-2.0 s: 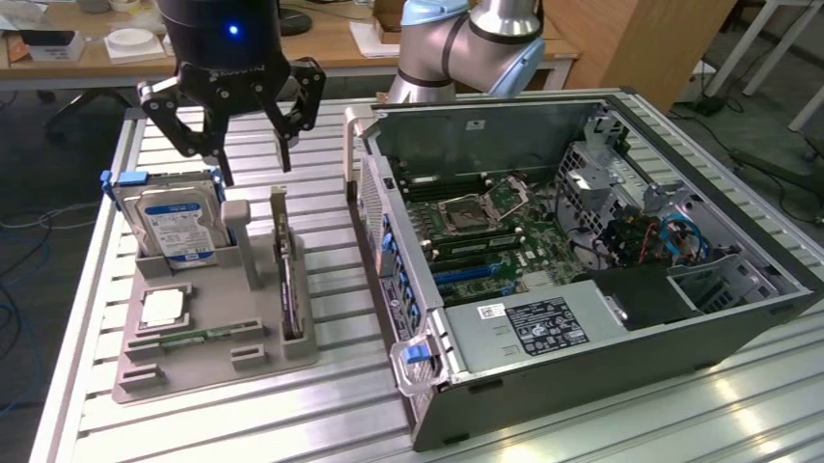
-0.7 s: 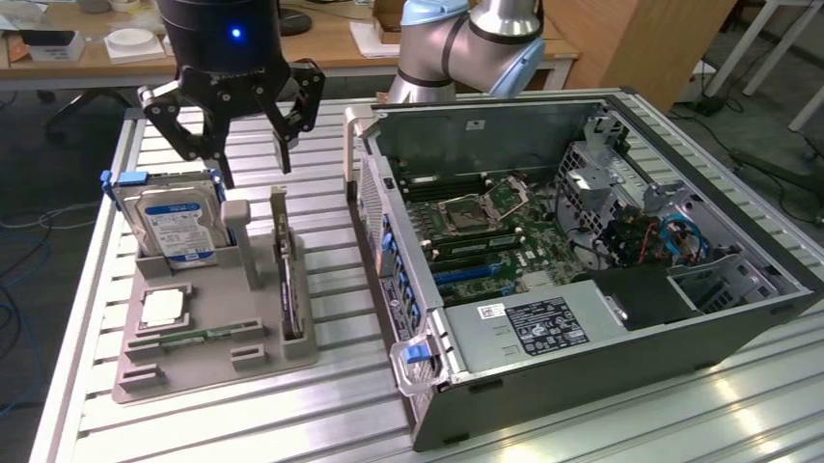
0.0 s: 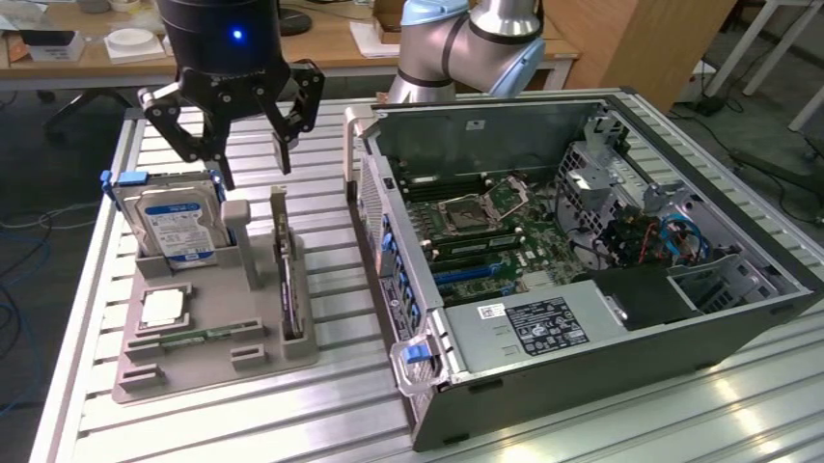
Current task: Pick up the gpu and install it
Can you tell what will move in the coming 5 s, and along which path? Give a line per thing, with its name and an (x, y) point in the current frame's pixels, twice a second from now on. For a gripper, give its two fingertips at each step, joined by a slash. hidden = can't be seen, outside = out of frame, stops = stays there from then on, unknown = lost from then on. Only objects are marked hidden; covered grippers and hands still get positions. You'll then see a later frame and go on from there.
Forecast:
gripper: (282, 174)/(232, 190) (282, 175)/(232, 190) (282, 176)/(233, 191) (283, 179)/(233, 194) (283, 180)/(234, 196) (283, 182)/(234, 198) (284, 183)/(234, 199) (284, 185)/(235, 200) (285, 188)/(235, 202) stops

